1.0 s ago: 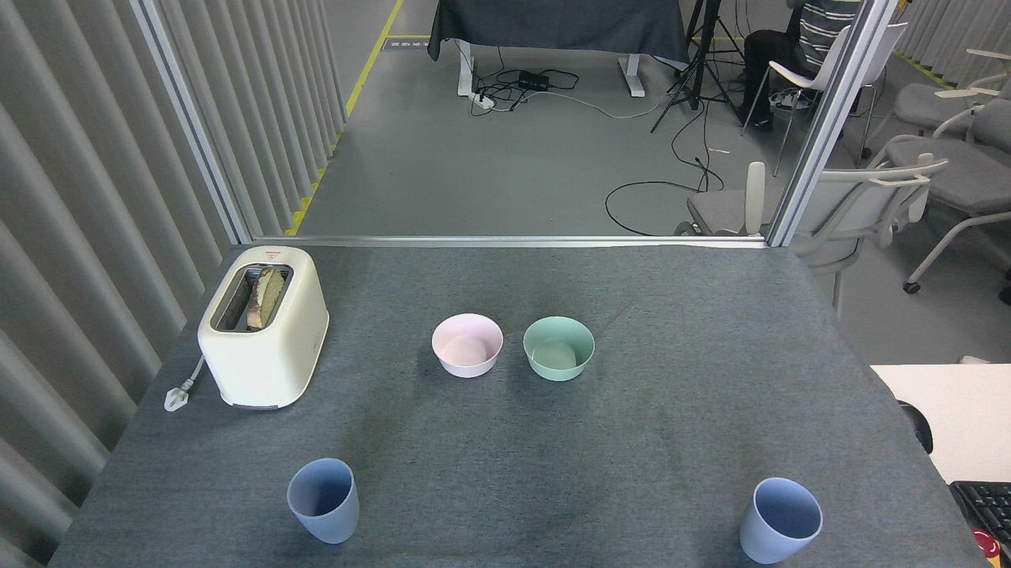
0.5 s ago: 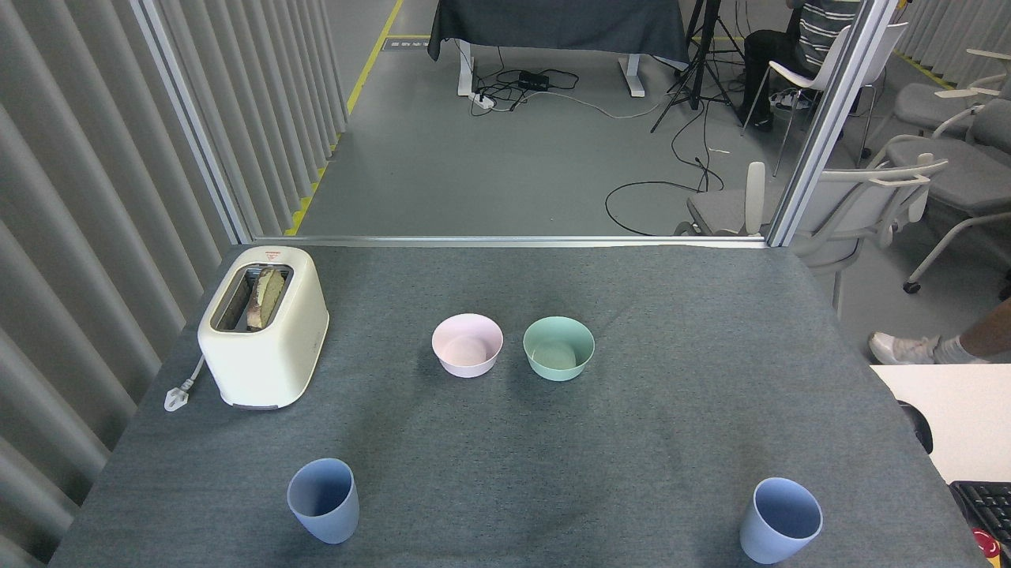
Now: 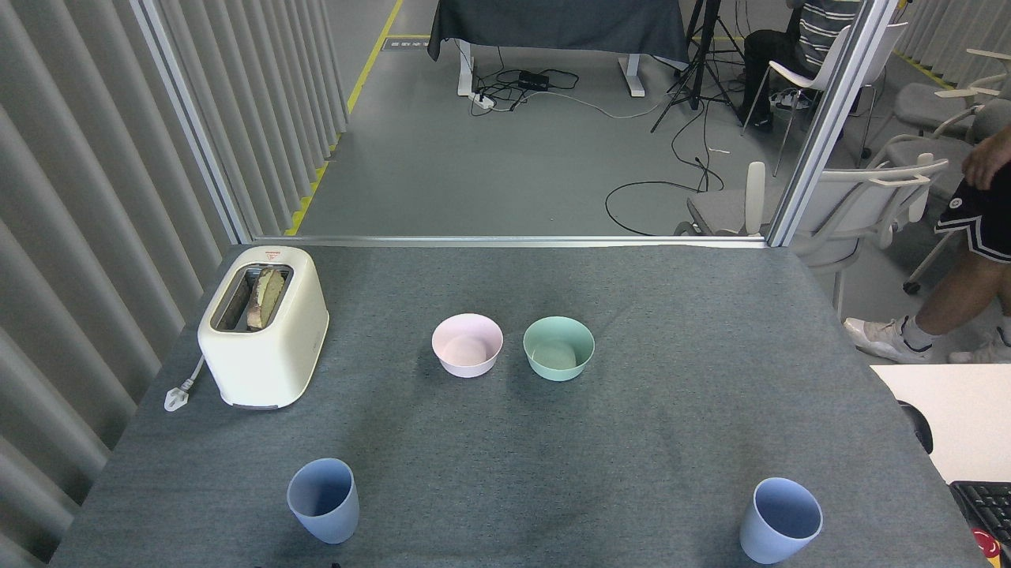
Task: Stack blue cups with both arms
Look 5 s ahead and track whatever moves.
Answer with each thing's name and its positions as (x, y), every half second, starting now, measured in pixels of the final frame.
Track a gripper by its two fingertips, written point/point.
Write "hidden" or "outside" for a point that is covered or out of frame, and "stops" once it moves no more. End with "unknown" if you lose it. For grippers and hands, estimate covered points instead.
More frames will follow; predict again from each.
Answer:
blue cup: (324, 500) (324, 500) (324, 500) (326, 496) (331, 486) (409, 478) (492, 481) (499, 485) (492, 497) stops
robot's left gripper: outside (290, 543)/(359, 546) (297, 527)/(364, 532) (310, 499)/(375, 505) (322, 487)/(369, 492) (395, 473)/(439, 485) (497, 475)/(541, 493) (488, 478)/(531, 498) (474, 490)/(533, 516) (468, 516)/(530, 542) (393, 566)/outside

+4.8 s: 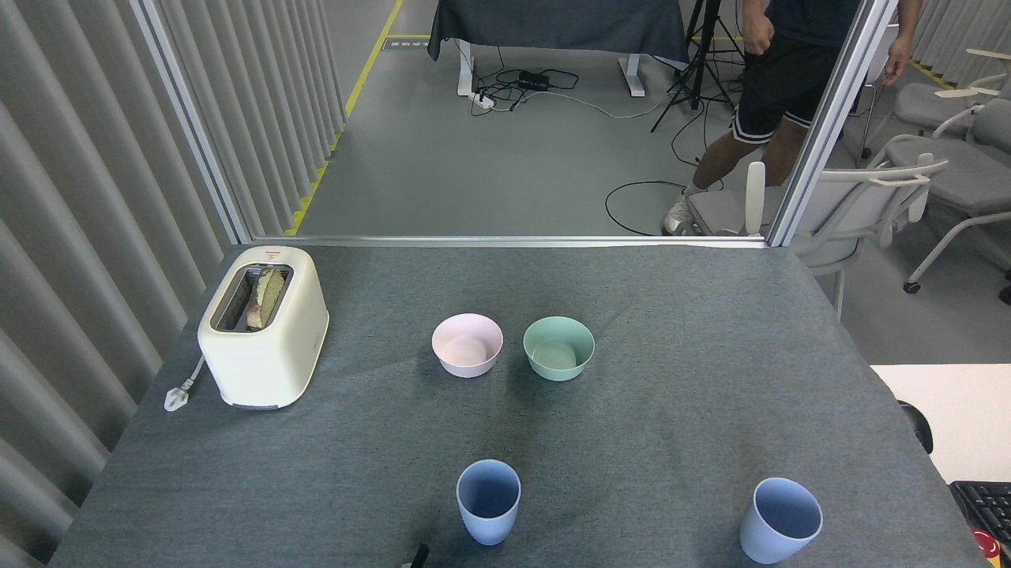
blue cup: (780, 521) (780, 521) (780, 521) (780, 521) (781, 520) (782, 498) (673, 437) (539, 412) (504, 446) (497, 458) (489, 473)
robot's left gripper: (441, 552)/outside outside outside stops
robot's right gripper: outside outside outside (810, 545)/(742, 552) (806, 515)/(739, 522) (791, 498)/(748, 502) (703, 382)/(664, 391) (527, 388)/(485, 410) (512, 421)/(468, 447) (510, 435)/(467, 461) (515, 448)/(452, 485)

